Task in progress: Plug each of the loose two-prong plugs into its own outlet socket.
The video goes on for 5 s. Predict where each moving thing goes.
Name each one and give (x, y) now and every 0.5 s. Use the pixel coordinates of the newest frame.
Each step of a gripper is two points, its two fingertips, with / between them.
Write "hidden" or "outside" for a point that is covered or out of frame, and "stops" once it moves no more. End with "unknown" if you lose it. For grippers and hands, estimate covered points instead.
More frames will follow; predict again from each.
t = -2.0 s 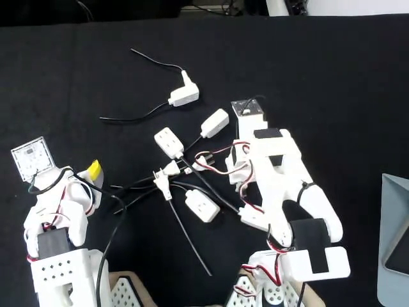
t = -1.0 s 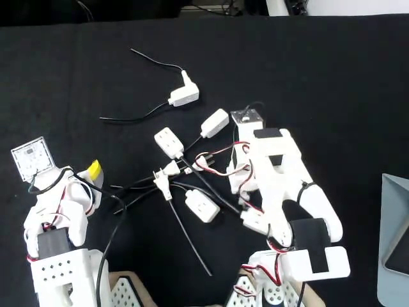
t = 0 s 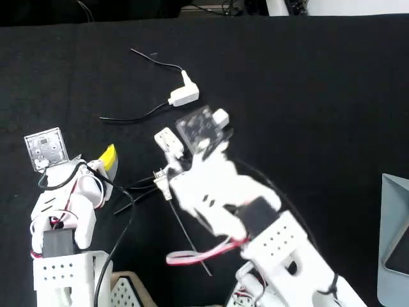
white two-prong plug: (173, 159) (150, 178) (156, 181) (188, 153) (224, 129) stops
white outlet socket: (169, 143) (169, 143) (169, 143) (169, 143) (169, 143) (169, 143) (173, 139) (163, 144) (154, 148) (147, 151) (139, 153)
white two-prong plug: (162, 184) (162, 184) (162, 184) (162, 184) (162, 184) (162, 184) (162, 184) (162, 185) (158, 187) (151, 192) (143, 197)
left gripper: (113, 145)/(83, 154) (139, 144)/(107, 150) (155, 149)/(121, 145) (150, 150)/(116, 147) (150, 143)/(120, 137) (169, 125)/(146, 120) (181, 129)/(160, 130) (173, 133)/(153, 133) (164, 136)/(146, 136) (153, 139)/(140, 140) (141, 143)/(134, 144)
right gripper: (171, 164)/(178, 161) (148, 183)/(156, 178) (153, 184)/(158, 179) (183, 156)/(189, 151) (218, 132)/(224, 127) stops

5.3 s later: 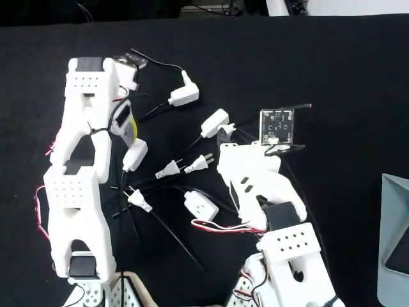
white outlet socket: (135, 155) (128, 153) (127, 152) (129, 150) (128, 147) (122, 144) (115, 141) (115, 142) stops
left gripper: (135, 145)/(130, 146) (118, 148)/(113, 149) (123, 145)/(118, 147) (139, 155)/(133, 158) (139, 153)/(133, 156) (127, 144)/(121, 147) (112, 134)/(106, 137) (115, 136)/(109, 138) (122, 140)/(117, 142) (124, 140)/(119, 142) (118, 132)/(113, 134)

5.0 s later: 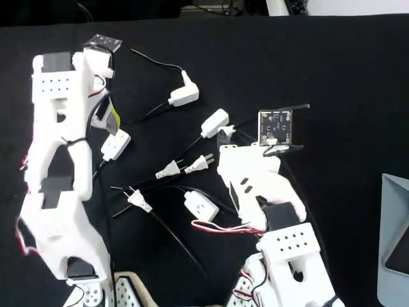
white two-prong plug: (226, 130) (224, 133) (224, 133) (224, 133) (224, 133) (192, 139) (157, 133) (151, 140) (148, 138) (152, 141) (155, 145)
white outlet socket: (116, 145) (116, 146) (115, 146) (146, 161) (150, 159) stops
left gripper: (118, 132)/(113, 134) (123, 139)/(118, 141) (127, 150)/(121, 152) (157, 164)/(152, 166) (161, 162)/(156, 164) (117, 155)/(112, 156) (93, 164)/(88, 165) (91, 166)/(86, 167) (91, 166)/(86, 167) (98, 155)/(94, 155) (124, 127)/(119, 127)
right gripper: (220, 132)/(226, 128) (219, 134)/(224, 130) (219, 134)/(224, 130) (219, 134)/(224, 130) (219, 134)/(224, 130) (186, 142)/(193, 138) (153, 138)/(160, 135) (147, 146)/(155, 142) (146, 144)/(153, 140) (149, 147)/(156, 143) (151, 150)/(158, 146)

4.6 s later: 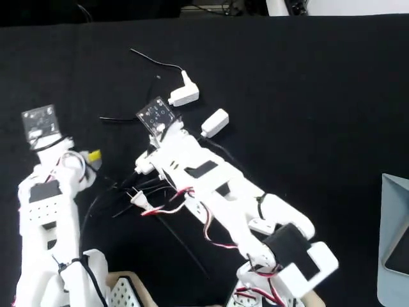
white two-prong plug: (153, 142) (155, 145) hidden hidden hidden hidden hidden hidden hidden (194, 100) (194, 100)
white outlet socket: (150, 159) (150, 159) (149, 160) (148, 161) (151, 161) (170, 123) (184, 111) stops
left gripper: (100, 152)/(96, 152) (130, 120)/(125, 121) (144, 131)/(139, 131) (158, 142)/(153, 141) (142, 133)/(137, 133) (114, 145)/(110, 146) (108, 151)/(103, 153) (90, 164)/(86, 166) (85, 168)/(81, 169) stops
right gripper: (150, 148)/(157, 144) (151, 150)/(158, 146) (153, 153)/(159, 149) (154, 157)/(160, 152) (155, 149)/(162, 145) (174, 114)/(181, 110) (186, 105)/(197, 102) (178, 133)/(194, 127) (181, 154)/(197, 146) (188, 169)/(203, 158) (196, 171)/(202, 161)

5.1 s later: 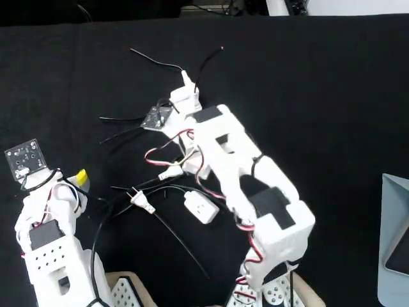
white two-prong plug: hidden (197, 161) (210, 159) (233, 156) (233, 161) (231, 165) (229, 167) (231, 170) (232, 170) (232, 169) (232, 165)
white two-prong plug: (173, 171) (172, 168) (172, 164) (171, 160) stops
right gripper: (196, 171)/(200, 162) (197, 167)/(200, 159) (211, 164)/(215, 157) (233, 161)/(238, 155) (233, 166)/(238, 160) (232, 171)/(240, 165) (233, 177)/(242, 171) (236, 181)/(247, 176) (239, 184)/(249, 180) (241, 186)/(249, 182) (240, 181)/(247, 178)

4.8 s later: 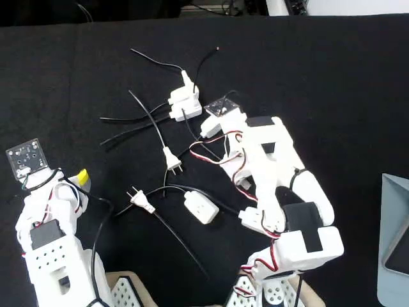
white two-prong plug: (233, 168) (232, 161) (199, 152) (166, 170) (171, 170) (206, 156) (248, 139) (262, 139) stops
white two-prong plug: (142, 201) (142, 201) (142, 201) (142, 201) (142, 201) hidden hidden hidden hidden hidden (114, 195)
white outlet socket: (201, 207) (201, 207) (201, 207) hidden hidden hidden (201, 207) (201, 207) (183, 178) (176, 175) (169, 171)
left gripper: (86, 169)/(82, 170) (86, 169)/(82, 170) (118, 137)/(82, 146) (148, 139)/(112, 140) (169, 159)/(130, 149) (180, 182)/(151, 170) (190, 206)/(175, 194) (209, 214)/(201, 216) (197, 189)/(189, 191) (182, 187)/(174, 184) (167, 185)/(159, 177)
right gripper: (242, 187)/(249, 184) (236, 173)/(243, 169) (197, 159)/(205, 155) (164, 177)/(172, 172) (168, 176)/(174, 171) (201, 160)/(207, 155) (242, 141)/(248, 136) (256, 139)/(262, 135) stops

